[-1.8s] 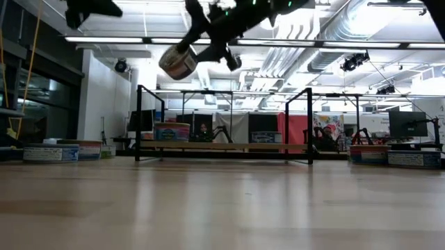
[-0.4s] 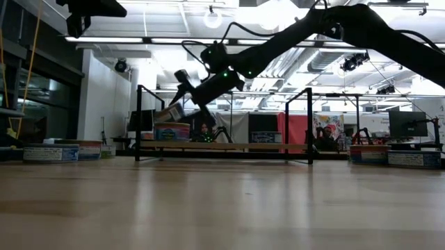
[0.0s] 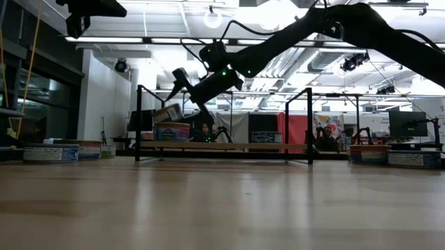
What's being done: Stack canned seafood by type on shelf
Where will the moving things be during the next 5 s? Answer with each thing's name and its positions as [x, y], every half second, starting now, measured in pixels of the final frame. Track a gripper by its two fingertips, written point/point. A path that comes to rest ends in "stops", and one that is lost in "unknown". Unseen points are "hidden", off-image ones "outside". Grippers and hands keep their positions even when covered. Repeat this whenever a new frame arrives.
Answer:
robot's left gripper: [124, 4]/[124, 4] [124, 4]/[124, 4] [124, 4]/[124, 4] [124, 6]/[124, 6] [132, 56]/[132, 56] [136, 108]/[136, 108] [143, 125]/[143, 125] stops
robot's right gripper: [166, 102]/[179, 121] [168, 105]/[181, 123] [167, 103]/[179, 121] [174, 100]/[189, 116] [211, 78]/[219, 84] [251, 66]/[251, 66] [274, 55]/[274, 55] [275, 52]/[275, 52] stops

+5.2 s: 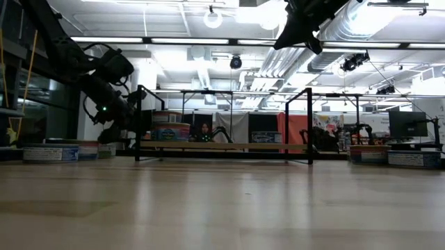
red-banded salmon can: [166, 118] [168, 118] [171, 118] [173, 118] [173, 118] [179, 118] [179, 118] [179, 118] [182, 118] stops
red-banded salmon can: [172, 132] [174, 132] [176, 132] [179, 132] [179, 132] [184, 132] stops
black-framed wooden shelf: [224, 132] [226, 132] [229, 132] [232, 132] [232, 132] [237, 132] stops
white and blue seafood can: [266, 138] [268, 138] [270, 138] [273, 138] [273, 138] [277, 138] stops
robot's left gripper: [144, 130]/[144, 130] [146, 130]/[146, 130] [146, 126]/[146, 126] [157, 134]/[157, 134] [158, 131]/[158, 131] [162, 131]/[162, 131] [160, 126]/[160, 126] [163, 124]/[163, 124] [165, 122]/[165, 122] [168, 117]/[168, 117] [143, 122]/[143, 122]

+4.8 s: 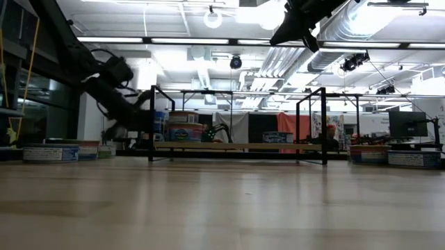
red-banded salmon can: [77, 150] [77, 150] [77, 150] [78, 150] [91, 151] [131, 153] [188, 157] [212, 158] [212, 158] [198, 152] [192, 143]
robot's left gripper: [151, 128]/[151, 128] [118, 105]/[118, 105] [88, 117]/[88, 117] [76, 131]/[76, 131] [88, 139]/[88, 139] [109, 135]/[109, 135] [186, 132]/[186, 132] [203, 84]/[203, 84] [193, 115]/[193, 115] [180, 134]/[180, 134] [173, 141]/[173, 141]
robot's right gripper: [269, 45]/[269, 45] [269, 45]/[269, 45] [267, 41]/[267, 41] [267, 42]/[267, 42] [267, 42]/[267, 42] [267, 41]/[267, 41] [296, 54]/[296, 54] [304, 106]/[304, 106] [264, 169]/[264, 169] [229, 136]/[229, 136] [196, 96]/[196, 96]

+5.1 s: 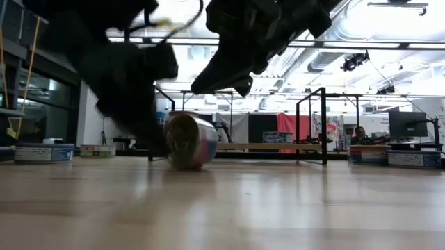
red-banded salmon can: [191, 142] [180, 142] [169, 143] [158, 143] [159, 143] [163, 138] [182, 115] [201, 92] [193, 101] [187, 108] [186, 108]
robot's left gripper: [169, 141]/[169, 141] [127, 91]/[127, 91] [114, 80]/[114, 80] [109, 80]/[109, 80] [107, 79]/[107, 79] [108, 79]/[108, 79] [110, 79]/[110, 79] [116, 79]/[116, 79] [120, 76]/[120, 76] stops
robot's right gripper: [194, 92]/[194, 92] [183, 65]/[185, 68] [146, 96]/[169, 101] [148, 110]/[174, 116] [148, 125]/[175, 130] [156, 134]/[171, 136] [236, 111]/[245, 111] [201, 78]/[209, 92] [188, 95]/[195, 108] [187, 88]/[197, 110] [185, 91]/[196, 114]

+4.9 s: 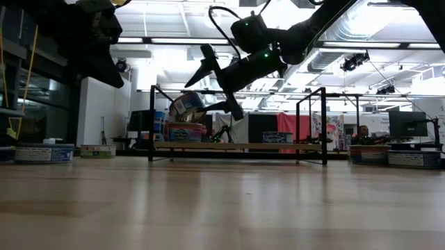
red-banded salmon can: [187, 108] [184, 108] [185, 110] [185, 112] [186, 115] [183, 115] [180, 115] stops
robot's left gripper: [120, 76]/[120, 76] [119, 76]/[119, 76] [120, 76]/[120, 76] [120, 76]/[120, 76] [95, 65]/[95, 65] [59, 21]/[59, 21] [64, 13]/[64, 13] [62, 10]/[62, 10] [113, 22]/[113, 22] [130, 33]/[130, 33] [130, 34]/[130, 34]
robot's right gripper: [185, 88]/[195, 111] [184, 84]/[201, 103] [192, 86]/[211, 103] [206, 104]/[222, 114] [201, 126]/[201, 126] [206, 130]/[206, 130] [196, 132]/[196, 132] [211, 124]/[211, 124] [335, 146]/[335, 146] [374, 134]/[374, 134] [366, 143]/[366, 143]

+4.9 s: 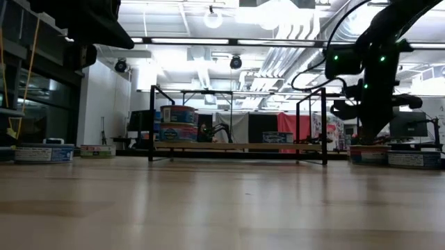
red-banded salmon can: [370, 155] [369, 155] [382, 158] [345, 160] [211, 158] [203, 157] [197, 152] [191, 147] [187, 144] [183, 141] [187, 140]
robot's left gripper: [130, 34]/[130, 34] [130, 34]/[130, 34] [130, 34]/[130, 34] [129, 33]/[129, 33] [136, 63]/[136, 63] [173, 105]/[173, 105] [182, 129]/[182, 129] [162, 147]/[162, 147] [148, 134]/[148, 134] [140, 114]/[140, 114] [130, 108]/[130, 108]
robot's right gripper: [369, 140]/[369, 140] [366, 149]/[366, 149] [379, 154]/[379, 154] [340, 162]/[340, 162] [187, 86]/[187, 86] [261, 150]/[261, 150] [237, 156]/[237, 156] [204, 108]/[204, 108] [188, 68]/[188, 68] [171, 45]/[192, 76] [176, 82]/[210, 99]

